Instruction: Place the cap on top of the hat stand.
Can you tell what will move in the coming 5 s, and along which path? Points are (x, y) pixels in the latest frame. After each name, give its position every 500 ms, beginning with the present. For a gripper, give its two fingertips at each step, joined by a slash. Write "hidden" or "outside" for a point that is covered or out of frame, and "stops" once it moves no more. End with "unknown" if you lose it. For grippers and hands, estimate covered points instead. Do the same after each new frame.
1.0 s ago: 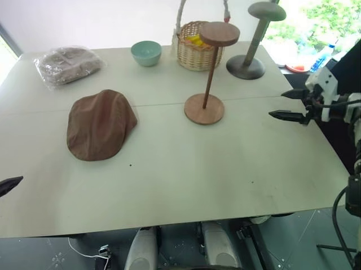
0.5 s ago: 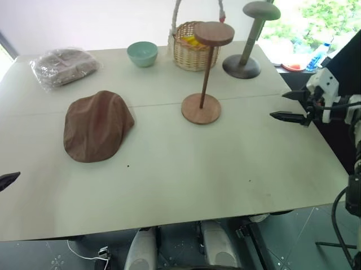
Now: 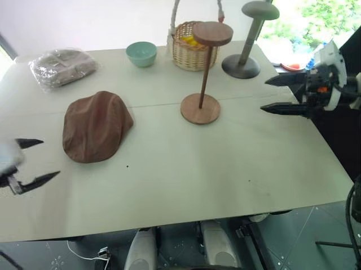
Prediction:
brown flat cap: (100, 125) (100, 125) (104, 124) (114, 120) (122, 115) (155, 77) (196, 29) (228, 11) (231, 48) (225, 57) (220, 56)
left gripper: (44, 142)/(61, 171) (67, 144)/(74, 172) (79, 136)/(86, 160) (92, 125)/(97, 146) (100, 114)/(105, 130) (126, 77)/(129, 82) (155, 29)/(158, 31) (186, 8)/(188, 9) (199, 39)/(198, 49) (183, 39)/(187, 69) (139, 72)/(148, 101)
right gripper: (264, 83)/(259, 107) (239, 105)/(240, 137) (241, 97)/(240, 128) (241, 89)/(238, 120) (241, 78)/(237, 110) (259, 70)/(250, 101) (282, 59)/(268, 90) (300, 53)/(282, 82) (301, 52)/(282, 81) (284, 62)/(265, 92) (249, 76)/(232, 109)

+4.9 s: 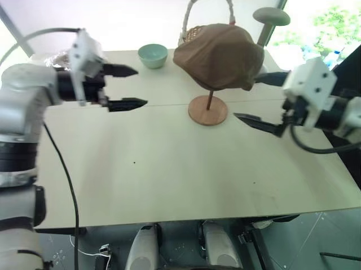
brown flat cap: (220, 57) (220, 54) (219, 50) (212, 31) (215, 41) (218, 51) (217, 59) (216, 59) (208, 52) (215, 50) (217, 52)
left gripper: (139, 73)/(148, 102) (138, 70)/(146, 96) (137, 67)/(144, 90) (136, 64)/(143, 84) (132, 56)/(139, 77) (128, 48)/(136, 69) (127, 43)/(136, 63) (131, 42)/(140, 62) (133, 38)/(142, 58) stops
right gripper: (251, 79)/(233, 114) (240, 67)/(226, 89) (228, 55)/(218, 63) (219, 21)/(212, 20) (225, 33)/(216, 44) (232, 44)/(221, 69) (243, 51)/(221, 87) (243, 53)/(226, 82) (245, 59)/(235, 70) (241, 62)/(235, 68) (248, 61)/(232, 77)

